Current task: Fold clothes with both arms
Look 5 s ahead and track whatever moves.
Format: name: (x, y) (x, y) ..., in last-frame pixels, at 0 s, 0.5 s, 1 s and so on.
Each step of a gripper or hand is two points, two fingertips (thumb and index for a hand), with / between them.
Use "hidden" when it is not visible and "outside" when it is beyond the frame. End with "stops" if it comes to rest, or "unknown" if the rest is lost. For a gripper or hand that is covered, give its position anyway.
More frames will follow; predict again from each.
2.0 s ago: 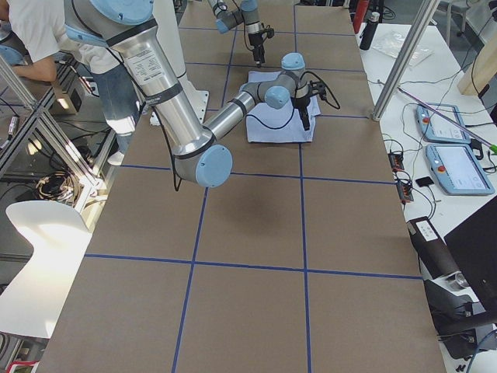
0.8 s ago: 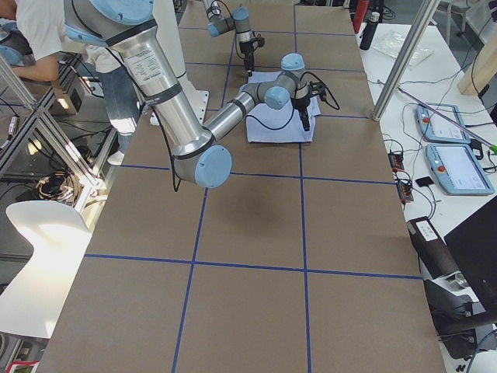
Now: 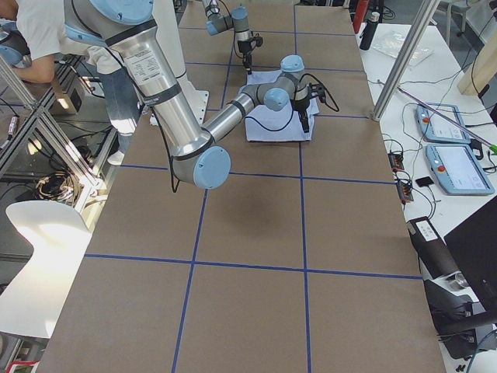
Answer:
light blue shirt: (280, 106) (289, 102) (298, 99) (306, 97) (309, 99) stops
human hand: outside outside outside (49, 72)/(48, 80) (52, 72)/(51, 80) (55, 59)/(52, 65) (57, 46)/(52, 50) (59, 36)/(53, 38) outside outside outside
robot's left gripper: (250, 75)/(250, 75) (268, 65)/(268, 65) (309, 65)/(309, 65) (341, 74)/(341, 74) (346, 73)/(346, 75) (328, 53)/(325, 61) (312, 41)/(309, 48) stops
robot's right gripper: (303, 118)/(307, 132) (303, 118)/(306, 132) (303, 118)/(306, 132) (302, 116)/(305, 130) (299, 114)/(302, 129) (291, 101)/(288, 115) (272, 99)/(264, 111) (264, 103)/(256, 112) (264, 107)/(257, 115) (263, 110)/(257, 116) (261, 110)/(256, 116)

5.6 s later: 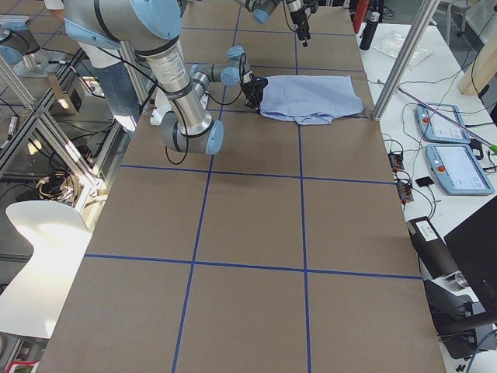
light blue shirt: (310, 99) (311, 99) (312, 99) (312, 100) (312, 100) (312, 100) (312, 100) (311, 100) (285, 100) (272, 101) (272, 102)
human hand: outside outside outside outside outside outside (57, 78)/(50, 79) (35, 75)/(31, 81) (22, 75)/(18, 81) stops
robot's left gripper: (309, 41)/(306, 47) (308, 41)/(305, 48) (293, 53)/(292, 58) (267, 75)/(270, 78) (255, 84)/(259, 86) (250, 86)/(254, 88) (251, 88)/(254, 89) (252, 86)/(252, 86) (236, 69)/(236, 69) (224, 59)/(224, 59) (241, 59)/(241, 59)
robot's right gripper: (261, 111)/(259, 113) (261, 109)/(261, 109) (263, 105)/(263, 105) (264, 104)/(264, 105) (264, 106)/(264, 106) (264, 107)/(264, 107) (264, 107)/(264, 107) (264, 108)/(264, 108) (247, 99)/(247, 99) (235, 92)/(234, 92) (254, 91)/(254, 91)

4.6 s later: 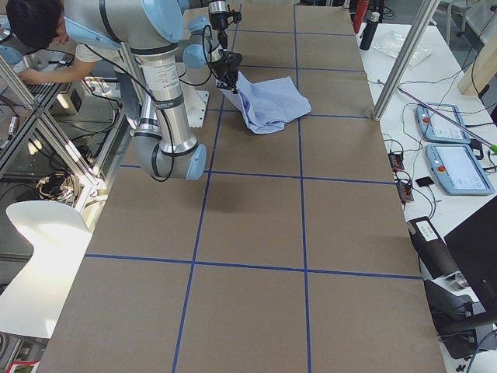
light blue shirt: (269, 102) (273, 101) (276, 101) (278, 101) (279, 102) (280, 102) stops
robot's left gripper: (226, 59)/(226, 59) (248, 58)/(248, 58) (272, 57)/(272, 57) (288, 61)/(288, 61) (294, 69)/(294, 69) (296, 74)/(296, 74) (296, 74)/(296, 74) (293, 69)/(294, 75) (287, 55)/(287, 61) (289, 23)/(284, 32) outside/(280, 1)
robot's right gripper: (237, 93)/(237, 93) (260, 90)/(260, 91) (283, 86)/(282, 86) (299, 90)/(299, 90) (304, 94)/(304, 94) (305, 100)/(305, 100) (306, 104)/(305, 104) (310, 94)/(309, 97) (318, 82)/(317, 92) (314, 119)/(319, 133) (295, 174)/(305, 193)

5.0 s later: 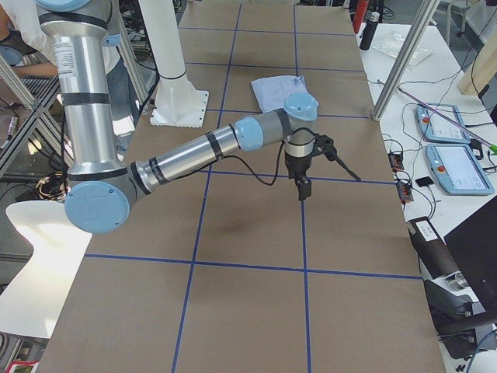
robot's left gripper: outside/(280, 0) outside outside outside outside outside outside stops
robot's right gripper: (293, 178)/(302, 197) (255, 224)/(260, 249) (245, 237)/(248, 263) (246, 232)/(249, 258) (245, 224)/(248, 250) (241, 223)/(243, 249) (239, 225)/(241, 251) (239, 225)/(241, 251) (240, 224)/(242, 250) (241, 227)/(243, 253) (241, 228)/(244, 254)

